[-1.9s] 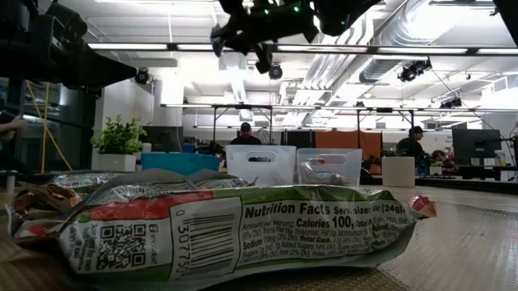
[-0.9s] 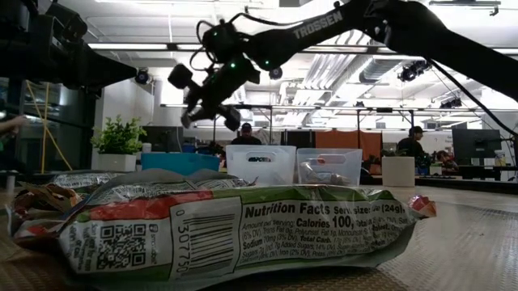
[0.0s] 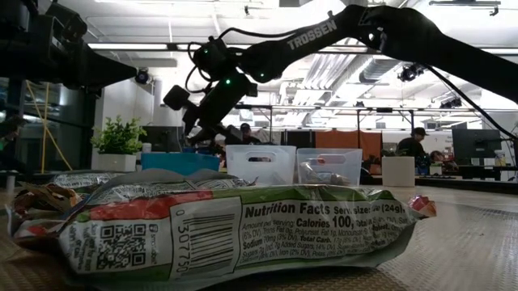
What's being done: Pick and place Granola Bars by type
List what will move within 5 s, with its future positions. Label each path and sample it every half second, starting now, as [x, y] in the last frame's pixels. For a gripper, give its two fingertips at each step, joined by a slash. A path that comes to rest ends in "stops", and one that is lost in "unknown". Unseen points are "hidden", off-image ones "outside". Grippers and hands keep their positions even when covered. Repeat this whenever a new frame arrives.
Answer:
robot's right gripper: [184, 139]/[188, 142] [179, 134]/[187, 140] [170, 87]/[178, 94] [191, 28]/[197, 37] outside outside outside/[210, 6] outside/[313, 71] [373, 127]/[321, 160] [365, 189]/[316, 206] [348, 264]/[299, 255]

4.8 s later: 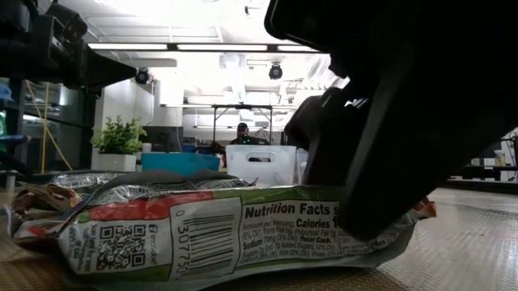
green and red granola bar: [227, 234] [231, 230] [235, 226] [228, 215] hidden hidden hidden hidden hidden [261, 136] [263, 148]
robot's right gripper: [350, 237]/[302, 239] [346, 289]/[300, 262] outside/[329, 273] [339, 275]/[317, 262] outside/[154, 11] outside outside outside [244, 39]/[250, 41] [257, 123]/[262, 125] [252, 153]/[258, 155]

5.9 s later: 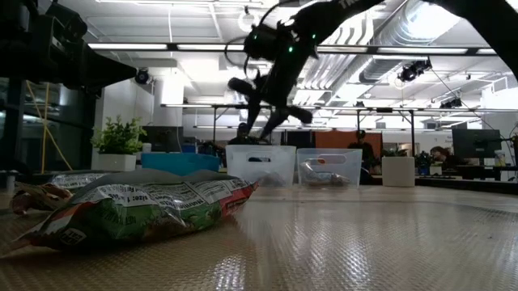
green and red granola bar: [142, 209] [142, 209] [142, 209] [142, 209] [142, 209] [142, 209] [142, 209] [142, 209] [136, 210] [131, 211] [124, 210]
robot's right gripper: [248, 135]/[259, 140] [240, 59]/[247, 67] outside outside outside [173, 71]/[156, 79] [209, 135]/[181, 131] [207, 176]/[183, 165] [230, 208]/[201, 194] [221, 214]/[195, 198] [202, 196]/[177, 180]

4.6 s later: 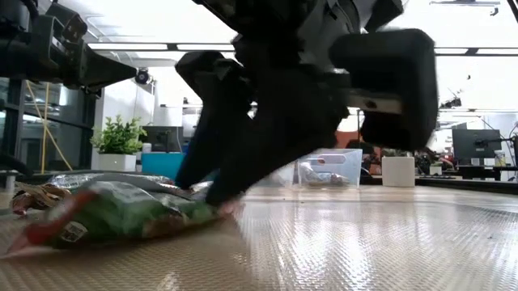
green and red granola bar: [129, 212] [125, 211] [138, 210] [128, 210] [130, 207] [134, 204] [117, 145] [121, 16] hidden hidden [249, 39]
robot's right gripper: [209, 203]/[185, 187] [202, 195]/[175, 179] [213, 199]/[173, 179] [217, 237]/[173, 212] [209, 235]/[182, 218] [204, 222]/[192, 214] [164, 168]/[160, 167] [114, 12]/[115, 23] outside outside [250, 41]/[252, 42]

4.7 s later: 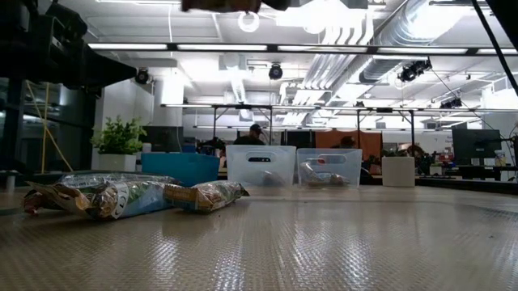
green and red granola bar: [223, 2] [257, 60] [254, 129] [263, 154] [267, 172] stops
robot's right gripper: [223, 0]/[224, 3] [258, 60]/[260, 60] [255, 129]/[257, 130] [266, 152]/[269, 153] [262, 150]/[271, 153] [246, 103]/[255, 110] [245, 44]/[245, 54] [241, 21]/[236, 31] [238, 17]/[231, 25] [210, 7]/[219, 26] [226, 48]/[242, 65]

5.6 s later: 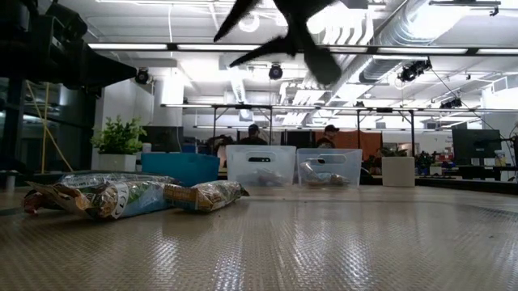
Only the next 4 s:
robot's right gripper: [215, 41]/[227, 61] [197, 89]/[216, 98] [226, 157]/[247, 162] [209, 157]/[249, 166] [203, 179]/[246, 189] [208, 184]/[246, 192] [204, 201]/[240, 209] [209, 204]/[239, 210] [211, 205]/[235, 210]

